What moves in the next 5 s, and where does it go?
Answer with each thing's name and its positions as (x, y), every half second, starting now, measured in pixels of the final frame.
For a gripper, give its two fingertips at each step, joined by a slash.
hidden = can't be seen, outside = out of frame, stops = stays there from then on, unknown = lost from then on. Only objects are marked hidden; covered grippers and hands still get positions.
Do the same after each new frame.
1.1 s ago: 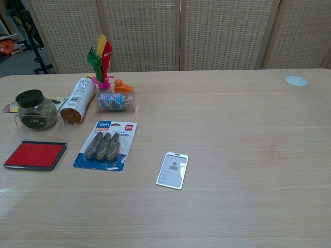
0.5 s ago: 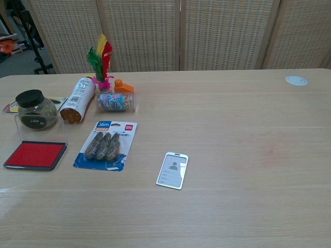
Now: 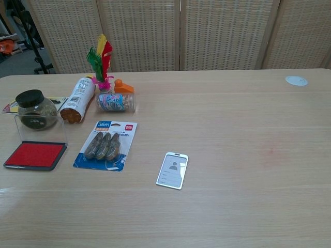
white stamp with red base: hidden hidden hidden hidden hidden hidden hidden hidden hidden (7, 134) (15, 140)

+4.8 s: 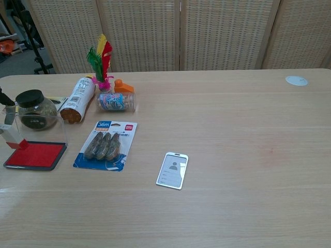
white stamp with red base: (13, 137) (18, 143) (20, 147) (22, 149) (22, 149) (22, 150) (15, 141) hidden hidden hidden hidden
left gripper: (7, 127)/(3, 131) (13, 133)/(8, 138) (16, 138)/(11, 142) (18, 141)/(14, 145) (20, 141)/(15, 146) (21, 143)/(16, 148) (13, 133)/(8, 139) outside outside outside outside

